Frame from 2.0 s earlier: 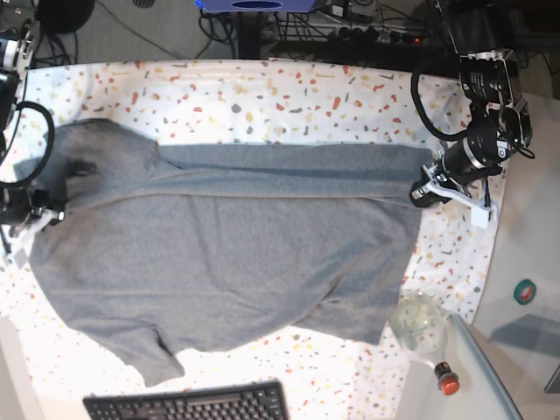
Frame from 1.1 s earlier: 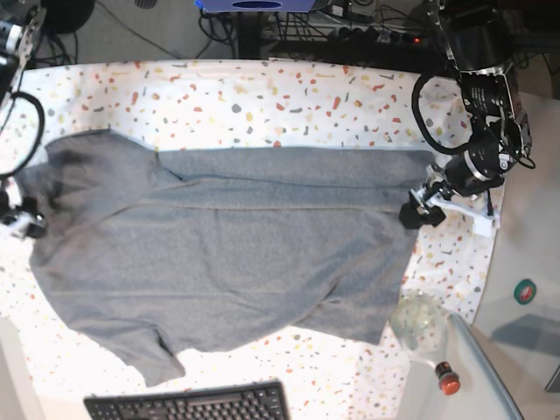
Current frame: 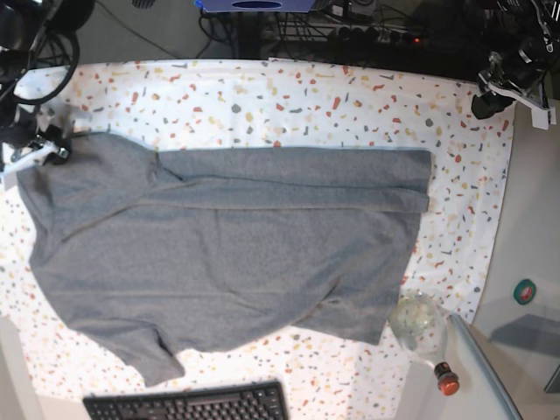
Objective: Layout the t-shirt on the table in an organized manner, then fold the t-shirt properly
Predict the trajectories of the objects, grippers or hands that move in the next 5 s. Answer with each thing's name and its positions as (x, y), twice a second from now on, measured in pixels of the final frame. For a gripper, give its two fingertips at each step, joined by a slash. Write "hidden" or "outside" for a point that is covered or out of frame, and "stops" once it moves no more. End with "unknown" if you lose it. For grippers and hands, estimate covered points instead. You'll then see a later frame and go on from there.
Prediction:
grey t-shirt: (215, 246) (217, 247) (218, 248) (218, 248) (218, 249) (218, 249) (218, 249) (218, 249) (218, 249) (221, 245) (210, 260)
robot's left gripper: (485, 111)/(478, 114) (470, 103)/(470, 103) (462, 109)/(453, 113) (427, 145)/(417, 148) (420, 158)/(412, 162) (455, 125)/(447, 131) (460, 123)/(447, 133) (428, 161)/(401, 176) (409, 168)/(392, 177) (401, 163)/(400, 163) (425, 207)/(424, 207)
robot's right gripper: (63, 160)/(55, 155) (54, 218)/(53, 218) (43, 290)/(21, 272) (42, 191)/(18, 178) (36, 155)/(22, 134) (50, 175)/(37, 155) (50, 174)/(37, 154) (50, 173)/(37, 152) (43, 178)/(30, 158) (39, 188)/(34, 175) (1, 206)/(1, 206)

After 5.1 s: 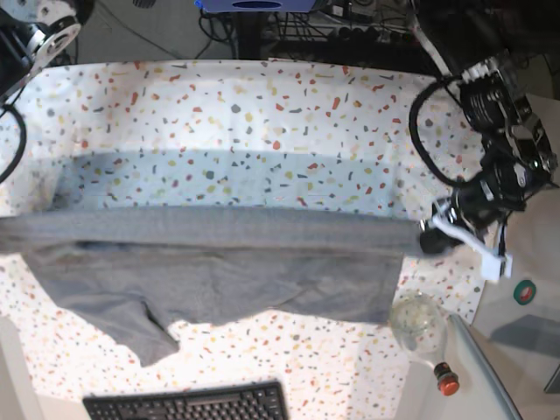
grey t-shirt: (207, 265) (200, 363) (68, 396) (174, 279) (188, 196) (193, 182) (193, 179) (194, 176) stops
robot's left gripper: (428, 241)/(427, 242) outside outside (362, 215)/(361, 215) (393, 135)/(392, 136) (401, 115)/(400, 115) (424, 109)/(400, 120) (475, 138)/(436, 157) (429, 155)/(429, 155) (479, 134)/(470, 139) (480, 134)/(470, 140)
robot's right gripper: outside outside outside outside (3, 128)/(2, 128) (8, 111)/(7, 110) (5, 109)/outside outside (1, 247)/outside (11, 220)/outside (13, 216)/(12, 215)

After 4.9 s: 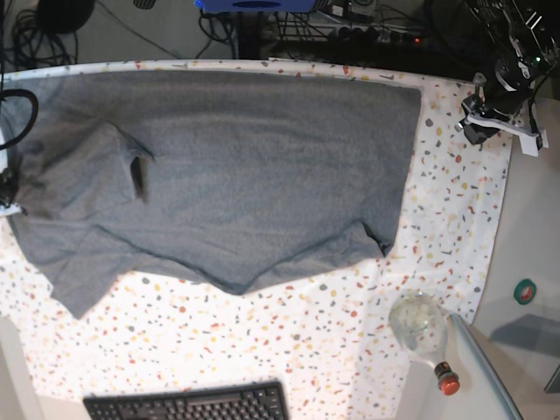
grey t-shirt: (195, 175) (202, 173) (208, 172) stops
robot's left gripper: (480, 133)/(471, 139) (482, 136)/(472, 142) (484, 145)/(474, 151) (488, 139)/(477, 145) (488, 138)/(478, 144) (488, 138)/(478, 144) (487, 139)/(477, 146) (449, 202)/(407, 212) (397, 222)/(348, 220) (378, 228)/(344, 237) (361, 238)/(332, 249)
robot's right gripper: (6, 213)/(5, 212) (18, 197)/(17, 196) (44, 167)/(37, 162) (29, 242)/(12, 227) (44, 239)/(26, 225) (34, 225)/(33, 224) (24, 249)/(24, 249) (35, 250)/(35, 250) stops

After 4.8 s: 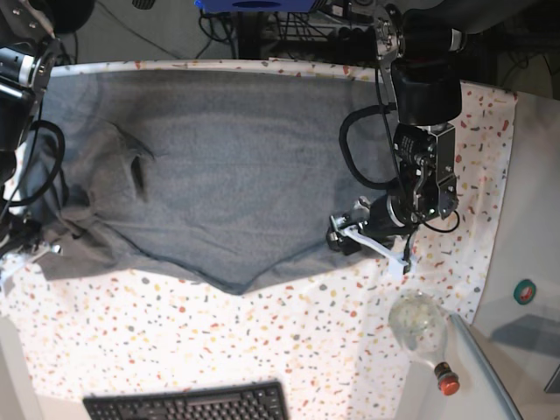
grey t-shirt: (206, 172) (209, 175) (213, 178) (212, 178) (208, 175) (208, 166) (209, 151) (210, 144) stops
robot's left gripper: (367, 235)/(333, 246) (344, 262)/(343, 262) (374, 291)/(374, 292) (401, 289)/(401, 289) (406, 284)/(406, 285) (404, 244)/(403, 244) (410, 205)/(410, 206) (417, 167)/(417, 167) (415, 157)/(415, 157) stops
robot's right gripper: (36, 253)/(36, 252) (36, 253)/(36, 253) (18, 279)/(17, 279) (17, 283)/(17, 282) (29, 269)/(28, 269) (11, 248)/(10, 248) (10, 224)/(10, 224) (14, 197)/(13, 197) (25, 208)/(25, 208) (52, 190)/(29, 191) (45, 183)/(40, 183)

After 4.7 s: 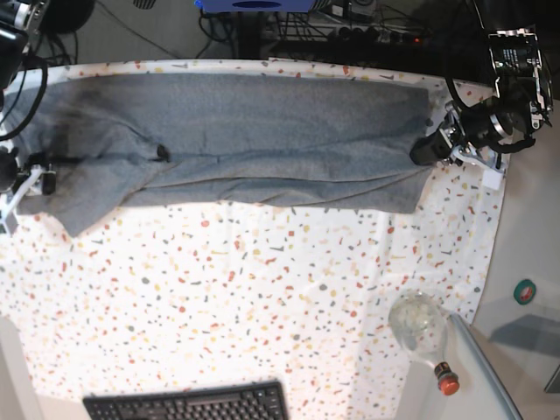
robot's left gripper: (416, 160)/(416, 161) (416, 158)/(416, 158) (417, 157)/(416, 157) (416, 148)/(415, 148) (429, 134)/(415, 160) (499, 140)/(488, 167) (499, 138)/(488, 165) (499, 138)/(488, 165) (500, 138)/(488, 164) (511, 140)/(491, 165) (505, 160)/(480, 181)
robot's right gripper: (51, 192)/(29, 193) (42, 177)/(41, 177) (26, 181)/(25, 181) (28, 175)/(28, 175) (25, 176)/(5, 177) (55, 220)/(36, 220) (60, 238)/(41, 233) (64, 236)/(45, 229) (48, 223)/(48, 223) (55, 153)/(55, 153) (69, 133)/(69, 133)

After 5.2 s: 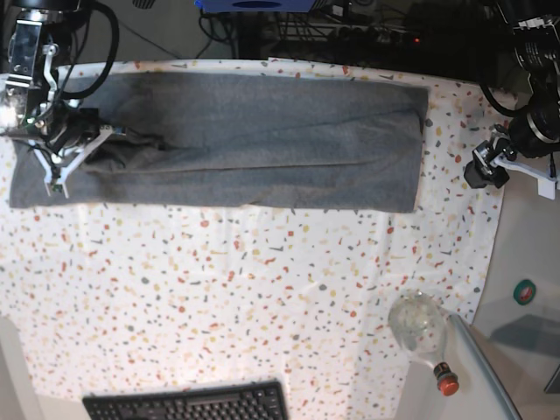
grey t-shirt: (216, 141) (216, 141) (216, 141) (216, 141) (248, 142) (273, 143) (239, 144) (223, 144) stops
robot's left gripper: (496, 161)/(471, 181) (501, 176)/(472, 185) (476, 188)/(440, 188) (420, 147)/(385, 146) (384, 146)/(378, 147) (460, 149)/(459, 149) (356, 154)/(354, 153) (286, 144)/(284, 144) (282, 152)/(280, 151) (282, 152)/(281, 151) (264, 146)/(215, 128)
robot's right gripper: (90, 144)/(90, 144) (81, 175)/(81, 175) (54, 177)/(54, 177) (43, 184)/(43, 184) (41, 183)/(41, 183) (45, 177)/(45, 177) stops

